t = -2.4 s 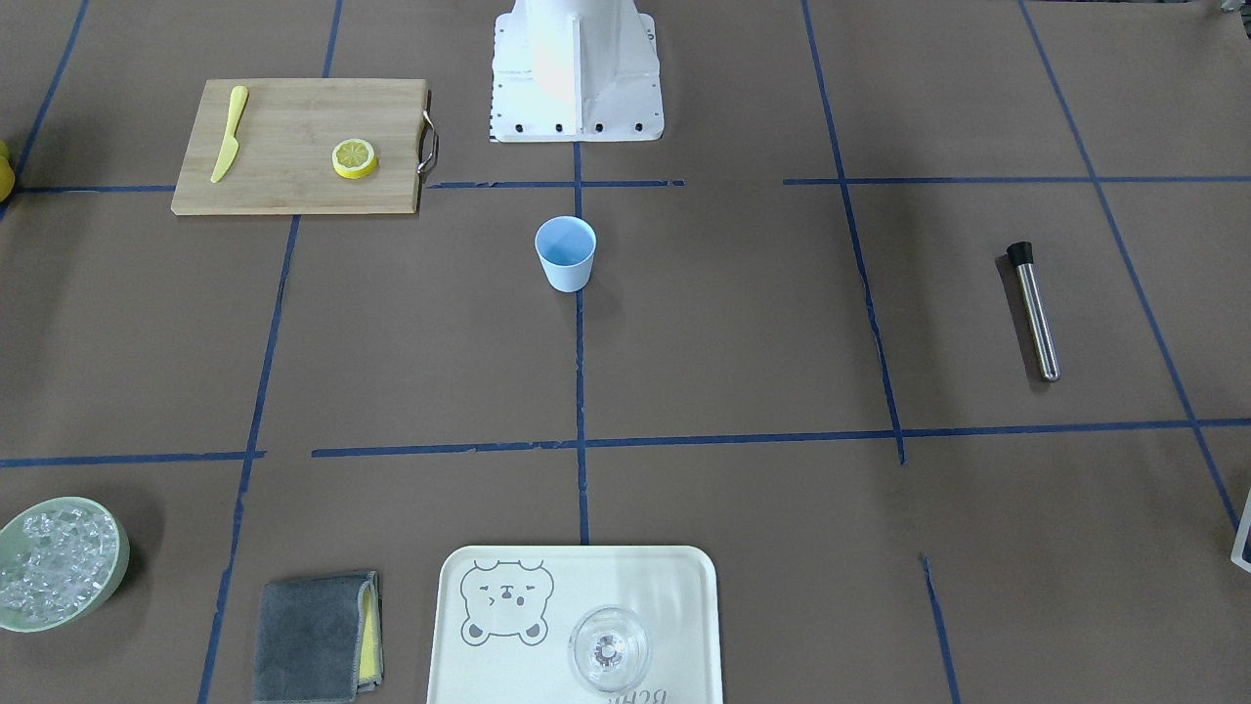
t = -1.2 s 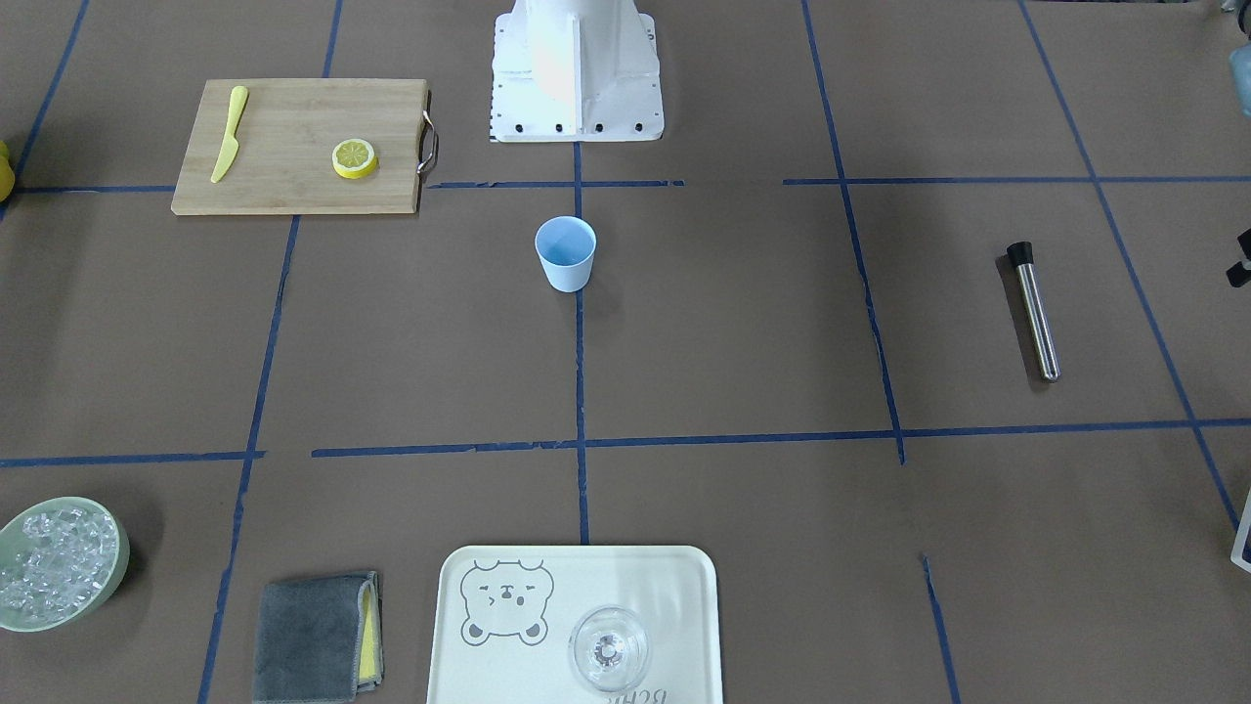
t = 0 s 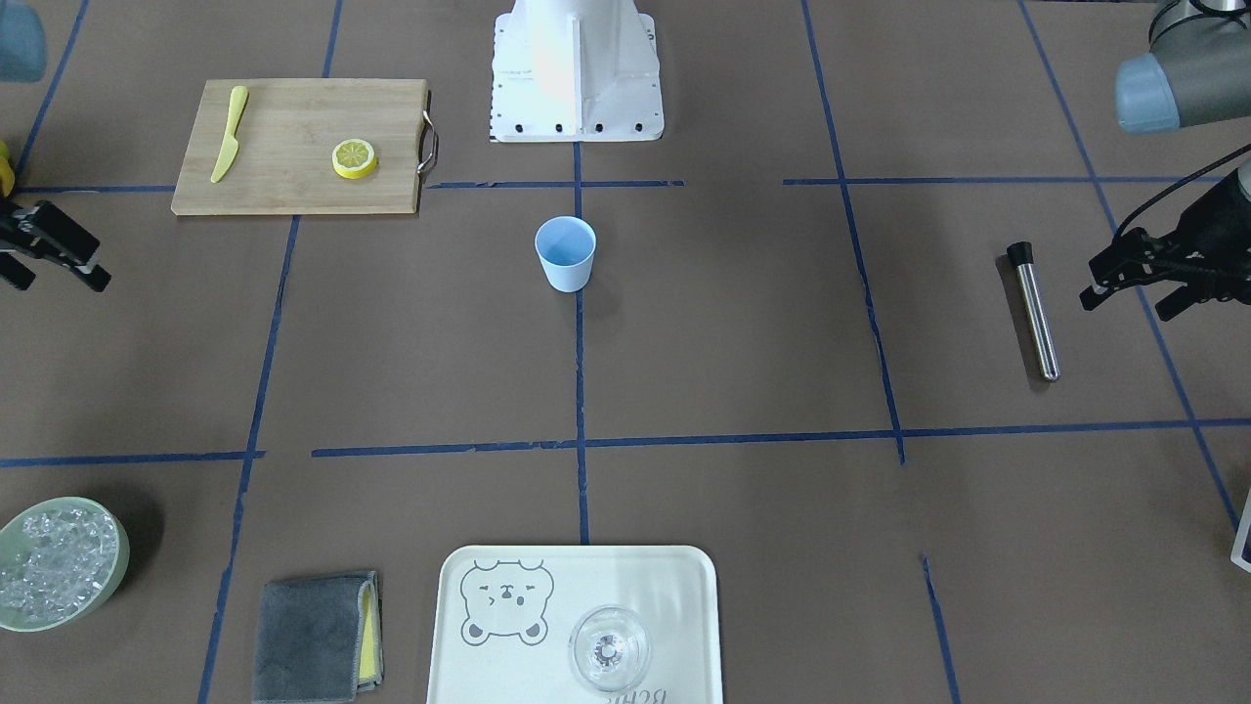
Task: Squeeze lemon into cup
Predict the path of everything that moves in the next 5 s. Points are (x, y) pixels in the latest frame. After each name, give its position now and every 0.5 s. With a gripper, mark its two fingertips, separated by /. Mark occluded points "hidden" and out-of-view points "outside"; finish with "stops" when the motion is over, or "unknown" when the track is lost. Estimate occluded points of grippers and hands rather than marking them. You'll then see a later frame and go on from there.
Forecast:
robot's right gripper: (101, 284)/(30, 283) (260, 235)/(193, 240) (349, 202)/(284, 206) (379, 175)/(315, 178) (386, 167)/(324, 170) (388, 159)/(326, 162) (384, 159)/(323, 161) (384, 158)/(326, 160) (380, 160)/(332, 161) (377, 161)/(335, 162) (372, 153)/(333, 155)

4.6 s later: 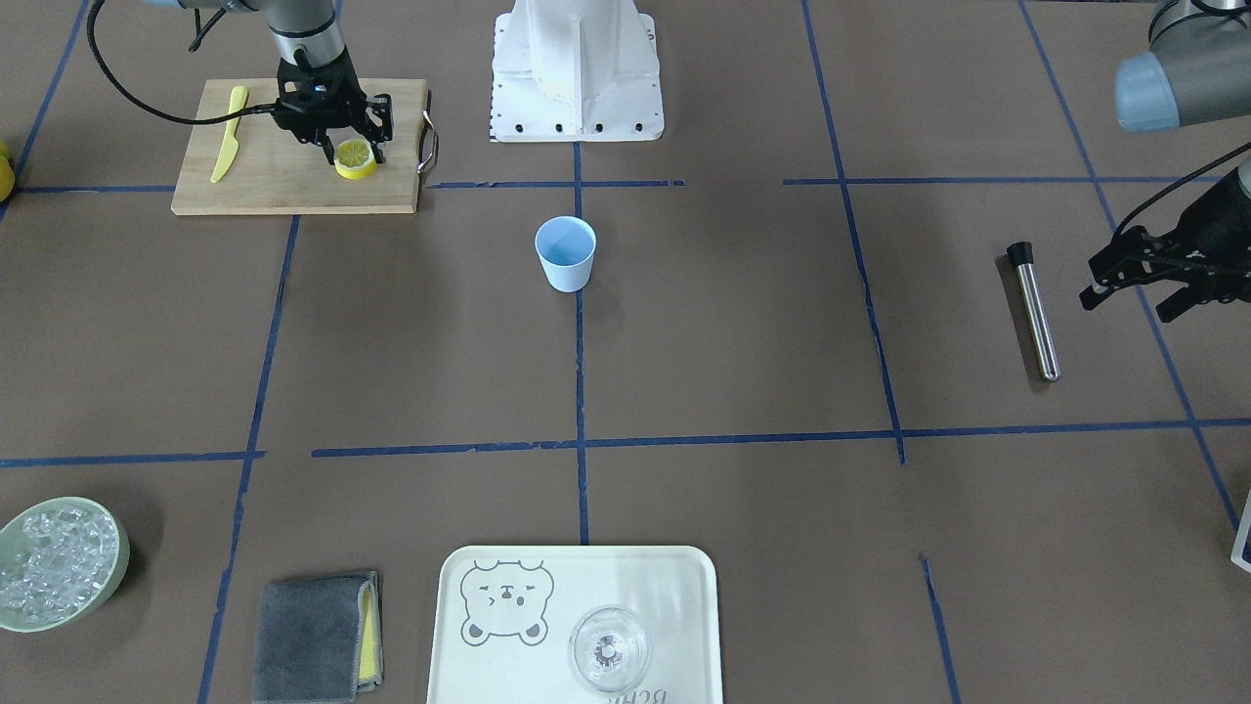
lemon slice: (354, 154) (348, 144) (356, 139) (365, 135) (383, 137) (460, 183) (538, 229) (567, 248) stops
robot's left gripper: (1158, 316)/(1086, 304) (1158, 316)/(1086, 303) (1158, 317)/(1086, 305) (1159, 318)/(1087, 306) (1158, 319)/(1086, 307) (1158, 323)/(1087, 312) (1159, 330)/(1088, 320) (1160, 339)/(1090, 328) stops
robot's right gripper: (377, 160)/(335, 162) (370, 151)/(332, 153) (363, 146)/(337, 148) (371, 130)/(337, 133) (406, 141)/(372, 143) (517, 207)/(482, 206) (584, 249)/(548, 246) (589, 241)/(552, 237) (582, 220)/(544, 215) (586, 219)/(533, 212) (573, 222)/(503, 213)

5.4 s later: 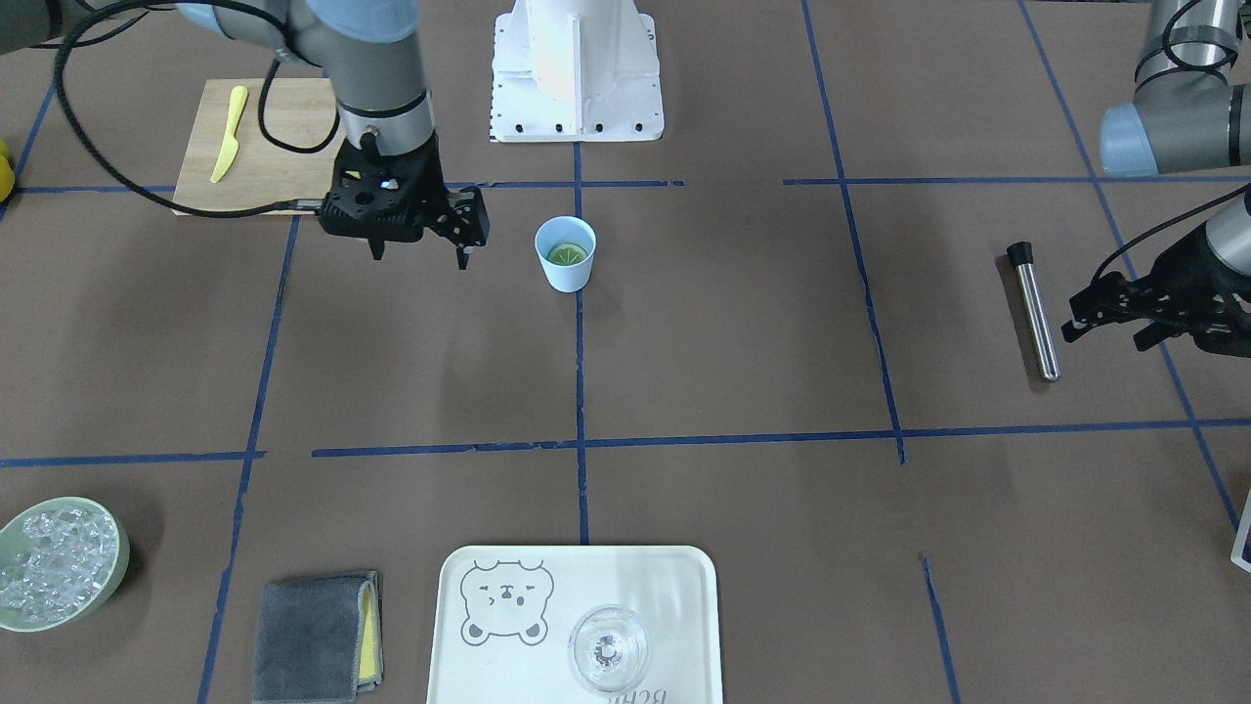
steel muddler with black tip: (1034, 311) (1034, 311) (1034, 311) (1034, 311) (1034, 311) (1034, 311) (1036, 322) (1038, 332) (953, 307) (846, 273) (736, 220)
robot's left gripper: (1136, 345)/(1068, 336) (1116, 336)/(1053, 332) (1062, 325)/(1001, 319) (1058, 322)/(998, 317) (1063, 327)/(1006, 323) (1043, 327)/(1020, 325) (1040, 332)/(1020, 330) (1051, 349)/(1026, 345) (987, 331)/(958, 325) (862, 292)/(834, 283) (750, 240)/(722, 229)
robot's right gripper: (463, 263)/(386, 254) (283, 306)/(192, 307) (136, 312)/(35, 322) (102, 308)/outside (101, 307)/outside (100, 307)/outside (87, 305)/outside (6, 290)/outside outside outside outside

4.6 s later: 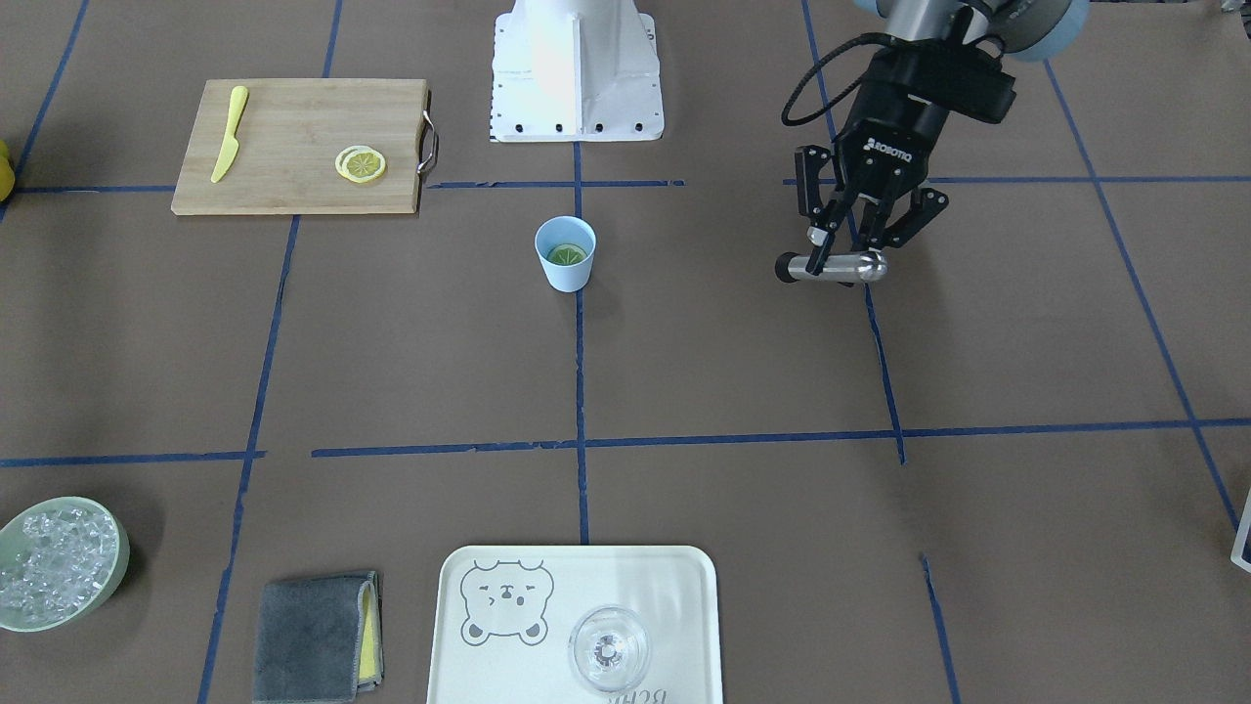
steel muddler with black tip: (831, 268) (720, 212) (672, 192) (633, 177) (598, 170) (567, 166) (551, 169) (557, 187) (568, 218) (567, 228) (565, 236)
robot's left gripper: (847, 286)/(820, 276) (734, 229)/(706, 218) (682, 194)/(655, 186) (647, 181)/(621, 175) (595, 182)/(570, 175) (576, 180)/(552, 173) (553, 175)/(529, 164) (569, 199)/(546, 188) (578, 227)/(555, 218) (574, 233)/(552, 224) (574, 248)/(552, 239)

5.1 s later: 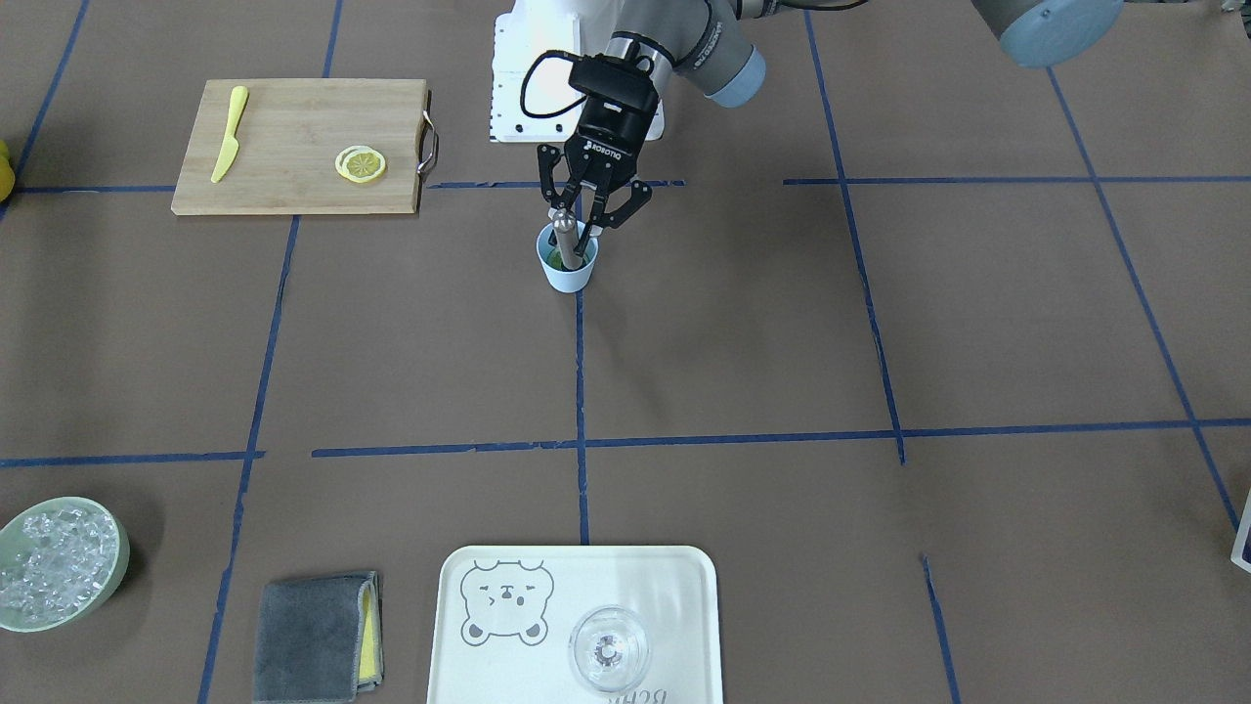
steel muddler with black tip: (565, 239) (560, 233) (563, 229) (582, 231) (701, 260) (825, 290) (931, 312) (957, 298) stops
robot's left gripper: (575, 254)/(554, 245) (575, 258)/(554, 250) (559, 232)/(537, 221) (583, 236)/(559, 223) (725, 330)/(702, 318) (862, 351)/(837, 344) (944, 321)/(921, 320) (964, 310)/(944, 312) (977, 314)/(958, 315) (965, 314)/(946, 315) (956, 310)/(937, 311)

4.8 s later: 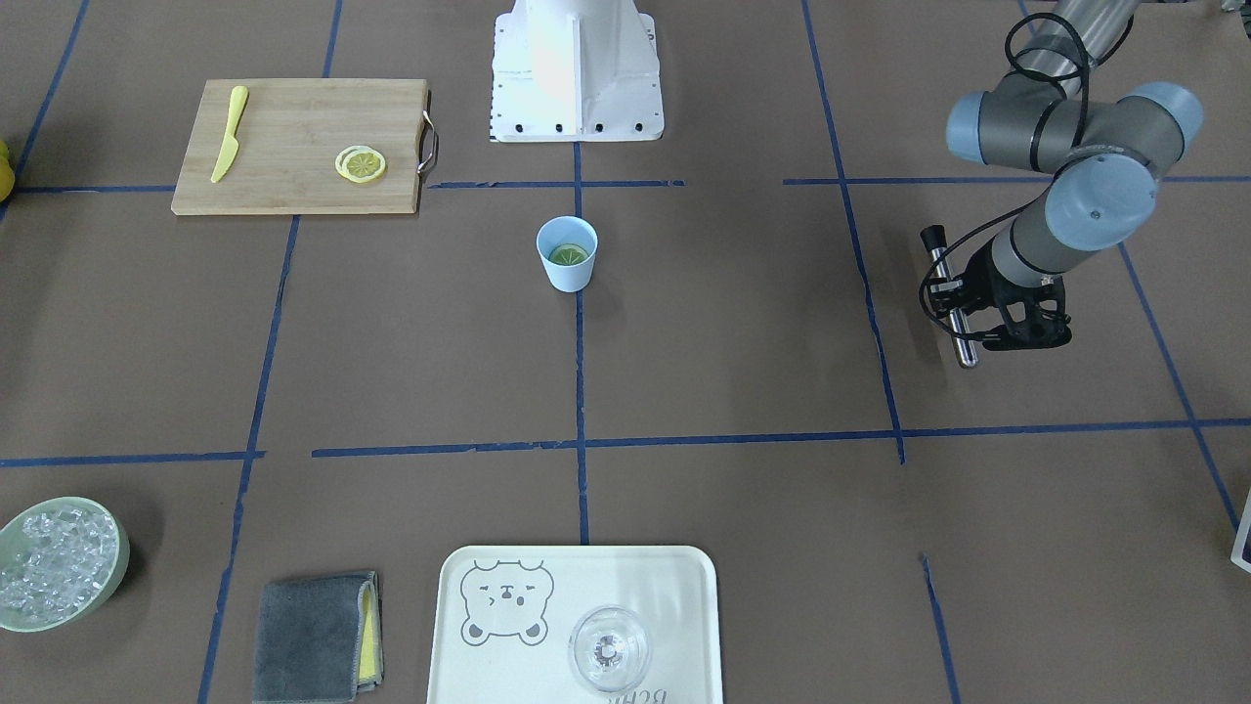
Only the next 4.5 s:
robot's left gripper: (959, 311)/(939, 312) (955, 307)/(937, 308) (979, 302)/(921, 304) (1008, 328)/(941, 327) (1177, 355)/(1097, 344) outside/(1241, 293) outside outside outside outside

